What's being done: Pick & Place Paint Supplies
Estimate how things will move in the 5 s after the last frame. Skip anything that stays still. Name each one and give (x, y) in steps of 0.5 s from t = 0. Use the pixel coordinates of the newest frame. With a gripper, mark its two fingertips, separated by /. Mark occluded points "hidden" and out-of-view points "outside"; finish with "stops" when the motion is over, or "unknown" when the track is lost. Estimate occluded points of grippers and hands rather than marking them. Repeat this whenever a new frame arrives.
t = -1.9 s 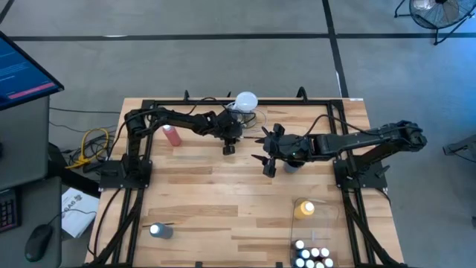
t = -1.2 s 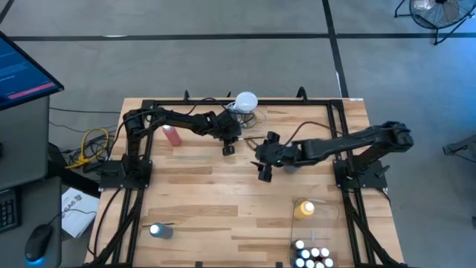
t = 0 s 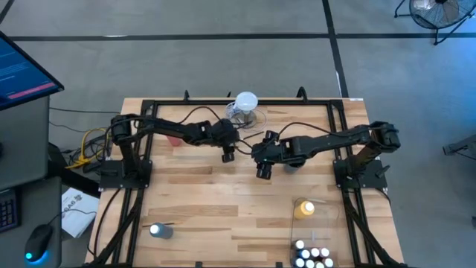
thin black paintbrush: (249, 137) (249, 137) (249, 137) (249, 138) (249, 138) (249, 138) (249, 137) (249, 137) (248, 138) (247, 149) (246, 171)
robot's left gripper: (236, 140)/(237, 147) (240, 137)/(242, 144) (237, 136)/(238, 141) (236, 140)/(236, 141) (235, 150)/(235, 150) (236, 148)/(236, 149) (241, 139)/(243, 145) (242, 137)/(243, 140) (240, 141)/(240, 141) (238, 155)/(238, 155) (228, 174)/(228, 174)
robot's right gripper: (255, 159)/(258, 148) (255, 159)/(258, 148) (255, 160)/(258, 148) (255, 160)/(258, 148) (255, 164)/(257, 152) (254, 164)/(256, 152) (254, 164)/(256, 152) (253, 164)/(256, 152) (253, 164)/(255, 152) (253, 165)/(255, 153) (255, 171)/(257, 160)

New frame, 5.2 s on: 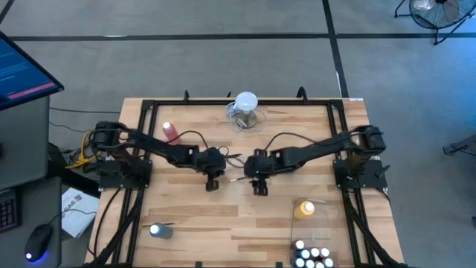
thin black paintbrush: (245, 178) (245, 179) (239, 184) (239, 187) stops
robot's left gripper: (224, 174)/(224, 174) (229, 182)/(229, 182) (228, 186)/(228, 191) (228, 180)/(228, 186) (226, 184)/(226, 190) (226, 190)/(226, 196) (226, 192)/(225, 198) (225, 192)/(225, 197) (225, 191)/(224, 196) (223, 190)/(223, 194) (222, 191)/(222, 193)
robot's right gripper: (249, 180)/(250, 169) (252, 182)/(252, 171) (249, 187)/(249, 179) (249, 189)/(249, 188) (248, 191)/(248, 190) (248, 189)/(248, 189) (246, 186)/(246, 186) (245, 186)/(245, 186) (246, 187)/(246, 187) stops

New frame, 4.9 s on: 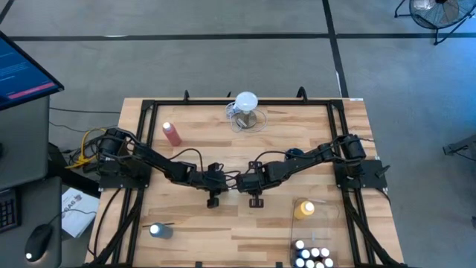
thin black paintbrush: (239, 188) (239, 188) (238, 190) (238, 191) (237, 188) (239, 190) (239, 188) (239, 186) (252, 168) (258, 166) (260, 169)
robot's left gripper: (222, 191)/(222, 193) (223, 192)/(223, 192) (223, 192)/(223, 192) (222, 190)/(222, 190) (225, 189)/(225, 189) (226, 191)/(226, 191) (227, 189)/(227, 190) (220, 165)/(221, 172) (203, 158)/(203, 166) (239, 154)/(238, 164) (249, 153)/(248, 164)
robot's right gripper: (249, 187)/(249, 186) (249, 191)/(248, 183) (248, 192)/(248, 182) (247, 192)/(247, 183) (246, 194)/(246, 184) (246, 191)/(246, 183) (247, 186)/(247, 186) (246, 181)/(246, 181) (250, 170)/(250, 170) (259, 170)/(259, 170) (260, 173)/(260, 173)

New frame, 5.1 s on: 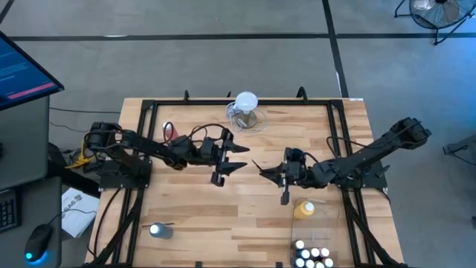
thin black paintbrush: (260, 169) (259, 165) (259, 165) (261, 165) (262, 166) (262, 167) (258, 174) (251, 191) stops
robot's left gripper: (250, 153)/(248, 164) (250, 153)/(248, 165) (261, 155)/(259, 167) (260, 156)/(258, 166) (260, 159)/(260, 160) (260, 161)/(260, 161) (260, 174)/(260, 174) (252, 191)/(252, 191) stops
robot's right gripper: (260, 172)/(260, 172) (259, 169)/(259, 168) (259, 169)/(259, 169) (261, 168)/(261, 168) (261, 167)/(261, 167) (261, 170)/(261, 166) (271, 173)/(273, 163) (262, 188)/(260, 175) (256, 190)/(253, 177) (248, 196)/(245, 184) (246, 194)/(244, 188)

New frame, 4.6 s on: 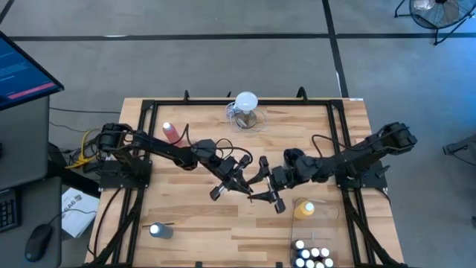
thin black paintbrush: (249, 193) (250, 192) (250, 191) (259, 184) (275, 170) (295, 155) stops
robot's left gripper: (252, 193)/(252, 193) (252, 193)/(252, 193) (253, 192)/(253, 192) (259, 182)/(254, 190) (262, 175)/(255, 190) (262, 176)/(255, 190) (261, 176)/(255, 189) (261, 176)/(255, 189) (261, 176)/(256, 189) (261, 178)/(255, 190) (249, 206)/(239, 220)
robot's right gripper: (247, 196)/(243, 185) (246, 193)/(244, 189) (246, 189)/(246, 189) (253, 183)/(253, 183) (270, 167)/(270, 167) (296, 150)/(296, 150) (296, 151)/(296, 151) (296, 150)/(296, 150) (294, 152)/(297, 150) (292, 152)/(299, 145) (286, 174)/(288, 163)

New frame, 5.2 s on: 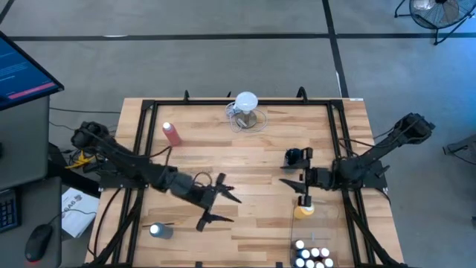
robot's left gripper: (242, 206)/(235, 221) (226, 206)/(223, 222) (204, 157)/(210, 170) (173, 122)/(181, 127) (180, 119)/(186, 127) (202, 153)/(206, 161) (203, 181)/(204, 190) (201, 172)/(201, 184) (158, 102)/(163, 113) (167, 108)/(170, 118) (164, 106)/(172, 111)
robot's right gripper: (280, 179)/(281, 168) (262, 182)/(262, 174) (258, 167)/(259, 159) (257, 161)/(258, 154) (257, 160)/(258, 153) (257, 160)/(258, 153) (257, 157)/(259, 150) stops

